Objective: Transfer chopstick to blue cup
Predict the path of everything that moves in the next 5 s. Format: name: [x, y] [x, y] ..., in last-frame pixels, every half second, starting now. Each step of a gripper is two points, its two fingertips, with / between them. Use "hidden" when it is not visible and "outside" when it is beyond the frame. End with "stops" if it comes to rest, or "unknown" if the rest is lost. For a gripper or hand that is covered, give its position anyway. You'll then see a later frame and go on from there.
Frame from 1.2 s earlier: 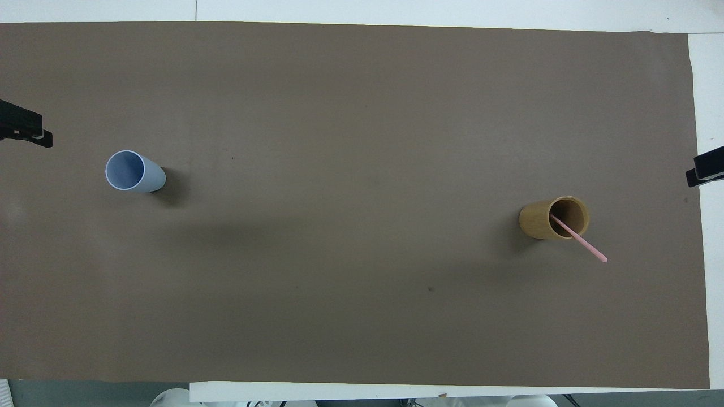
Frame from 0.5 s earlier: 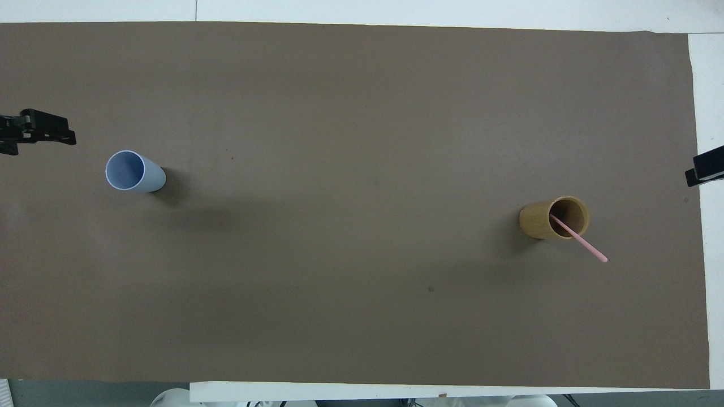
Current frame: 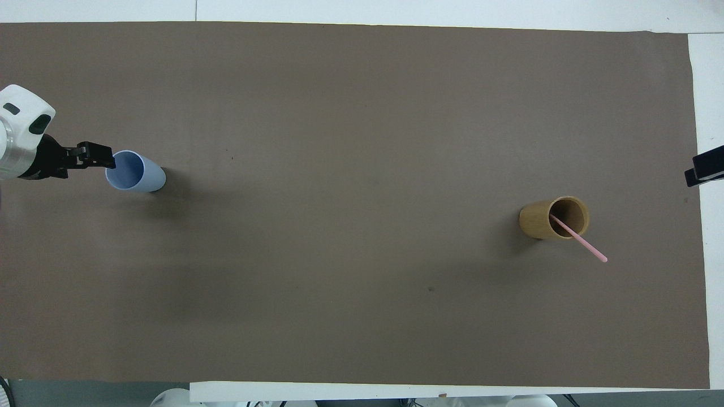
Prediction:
blue cup: [135, 172] [135, 171] [195, 155] [252, 164] [303, 182] stops
robot's left gripper: [107, 162]/[62, 171] [112, 173]/[100, 176] [151, 160]/[149, 160] [282, 180]/[280, 181] [297, 180]/[277, 189] [222, 158]/[174, 177] [35, 152]/outside [46, 152]/outside stops
robot's right gripper: outside/[687, 178] outside/[686, 178] outside/[686, 179] outside/[685, 179] outside/[685, 179] outside/[679, 192] [640, 195]/[586, 207] [599, 230]/[560, 241] [596, 238]/[571, 245] [592, 242]/[574, 247] [584, 244]/[578, 246]

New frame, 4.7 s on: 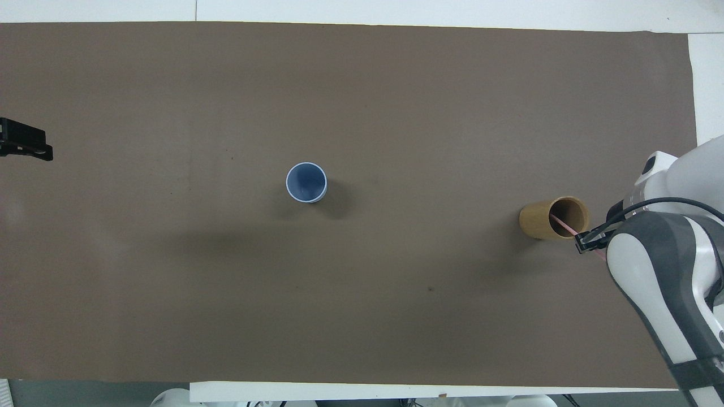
pink chopstick: [575, 235] [575, 234] [606, 224] [598, 213] [477, 208] hidden hidden hidden hidden hidden [299, 161]
robot's right gripper: [589, 243]/[576, 247] [583, 244]/[579, 245] [604, 238]/[600, 239] [637, 224]/[632, 226] [468, 224]/[463, 225] [301, 229]/[295, 229] [301, 233]/[296, 232] [308, 227]/[299, 226] [366, 183]/[317, 177] [585, 138]/[518, 138] [718, 158]/[645, 164]

